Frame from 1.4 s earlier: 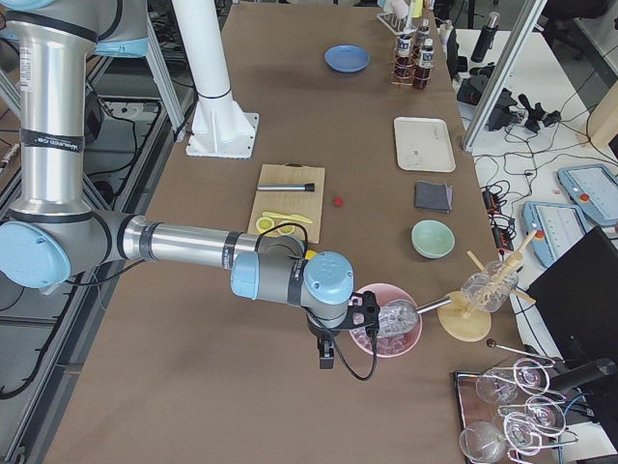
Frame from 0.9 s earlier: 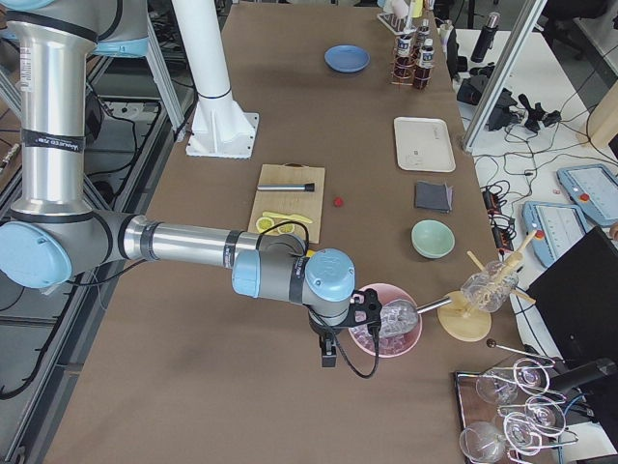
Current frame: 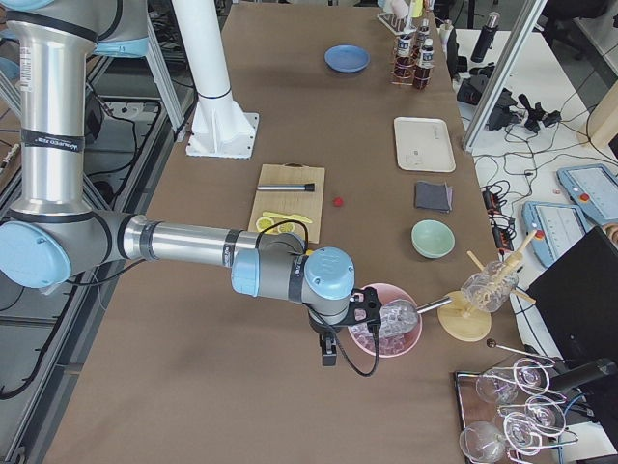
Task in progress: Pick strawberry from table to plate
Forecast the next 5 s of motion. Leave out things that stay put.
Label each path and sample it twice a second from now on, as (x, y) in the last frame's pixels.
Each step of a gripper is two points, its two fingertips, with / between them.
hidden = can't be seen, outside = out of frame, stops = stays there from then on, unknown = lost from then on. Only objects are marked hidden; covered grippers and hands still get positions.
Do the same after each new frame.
robot's left gripper: (332, 1)/(329, 8) (330, 1)/(327, 8) (327, 1)/(324, 7) (327, 1)/(325, 7) (328, 1)/(325, 7) (336, 5)/(333, 11) (348, 19)/(345, 26) (350, 37)/(347, 44) (349, 43)/(347, 51) (348, 45)/(346, 51) (347, 48)/(346, 51)

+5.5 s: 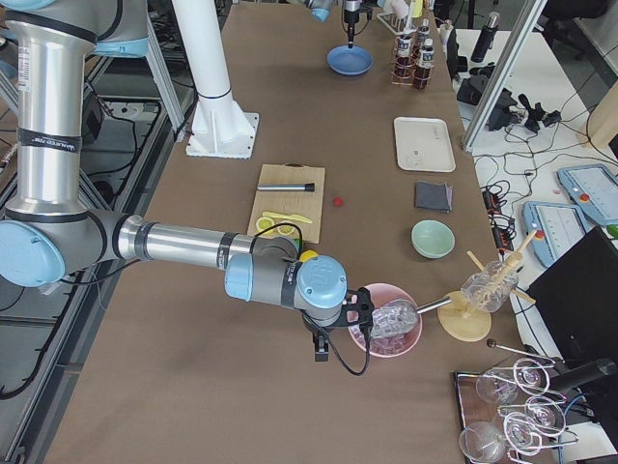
blue plate: (350, 60) (348, 71) (341, 96) (330, 119) (317, 134) stops
robot's left gripper: (348, 50)/(348, 50) (353, 51)/(353, 51) (345, 76)/(345, 77) (325, 108)/(325, 108) (315, 120)/(315, 120) (317, 123)/(317, 125) (322, 111)/(323, 118) (333, 96)/(332, 104) (341, 83)/(339, 92) stops
robot's right gripper: (320, 313)/(321, 350) (321, 311)/(323, 348) (330, 302)/(333, 338) (338, 291)/(342, 325) (339, 282)/(345, 315) (343, 268)/(351, 299) (348, 232)/(352, 261) (347, 198)/(346, 221) (338, 188)/(338, 208) (339, 191)/(339, 208) (339, 196)/(339, 206)

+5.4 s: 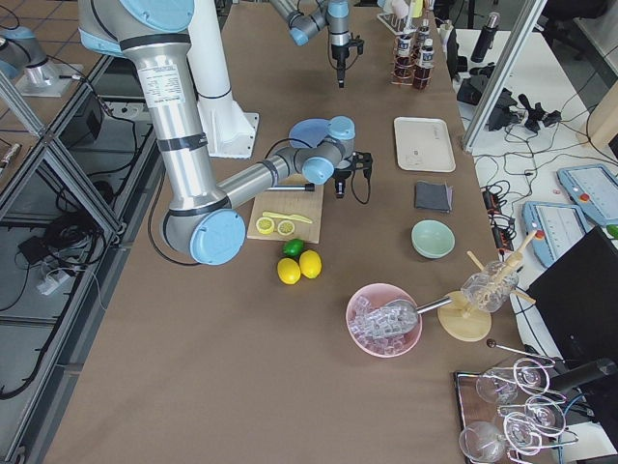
robot's left gripper: (341, 81)/(340, 90) (346, 72)/(345, 80) (353, 57)/(351, 65) (353, 55)/(350, 64) (353, 55)/(350, 63) (353, 55)/(351, 64) (354, 51)/(352, 60) (360, 32)/(358, 40) (359, 16)/(356, 23) (352, 8)/(348, 15) outside/(347, 1)
robot's right gripper: (340, 191)/(340, 198) (333, 148)/(332, 155) (318, 129)/(317, 135) (316, 132)/(315, 138) (317, 135)/(316, 141) (320, 132)/(318, 145) (333, 126)/(329, 144) (349, 166)/(348, 187) (353, 242)/(357, 271) (344, 296)/(349, 330) (339, 307)/(345, 342)

